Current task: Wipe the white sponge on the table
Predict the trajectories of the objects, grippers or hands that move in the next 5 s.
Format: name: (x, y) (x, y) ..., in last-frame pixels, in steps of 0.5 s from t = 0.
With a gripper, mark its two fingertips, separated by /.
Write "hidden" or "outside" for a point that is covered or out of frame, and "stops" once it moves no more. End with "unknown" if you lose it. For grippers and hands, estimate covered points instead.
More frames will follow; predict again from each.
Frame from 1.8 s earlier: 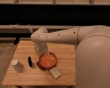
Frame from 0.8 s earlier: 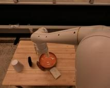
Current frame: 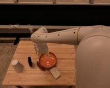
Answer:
white sponge: (55, 73) (55, 73) (55, 73) (55, 73) (55, 73) (55, 73) (55, 73) (55, 73) (57, 73) (61, 73) (64, 73)
robot's right gripper: (39, 58)/(50, 57) (39, 58)/(50, 57) (40, 63)/(51, 61) (43, 70)/(54, 68) (47, 74)/(57, 72) (50, 73)/(60, 71) (50, 72)/(60, 71) (52, 73)/(58, 72) (55, 72)/(56, 72) (57, 72)/(58, 72) (62, 72)/(63, 72)

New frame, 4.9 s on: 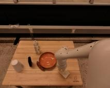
white sponge: (64, 73) (65, 72) (67, 72) (67, 72) (67, 72) (67, 72) (67, 72) (67, 72) (67, 72) (68, 70) (68, 67)
robot's right gripper: (61, 72)/(62, 72) (66, 71)/(66, 71) (66, 67)/(67, 68) (60, 66)/(68, 67) (57, 68)/(69, 70) (58, 70)/(70, 73) (59, 71)/(71, 75) (62, 73)/(69, 75) (66, 73)/(67, 73) (68, 71)/(68, 71) (67, 68)/(68, 68)

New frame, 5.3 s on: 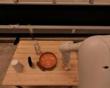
white sponge: (67, 65) (62, 64) (59, 66) (63, 70) (67, 69) (70, 68) (68, 64) (63, 61) (60, 64) (60, 67) (64, 70)
robot's right gripper: (65, 66)/(66, 66) (61, 64)/(62, 64) (58, 67)/(59, 67) (62, 71)/(63, 71) (69, 73)/(69, 73) (70, 70)/(71, 70) (66, 64)/(67, 64) (62, 62)/(63, 62) (59, 65)/(59, 65) (56, 69)/(61, 69) (58, 71)/(70, 72)

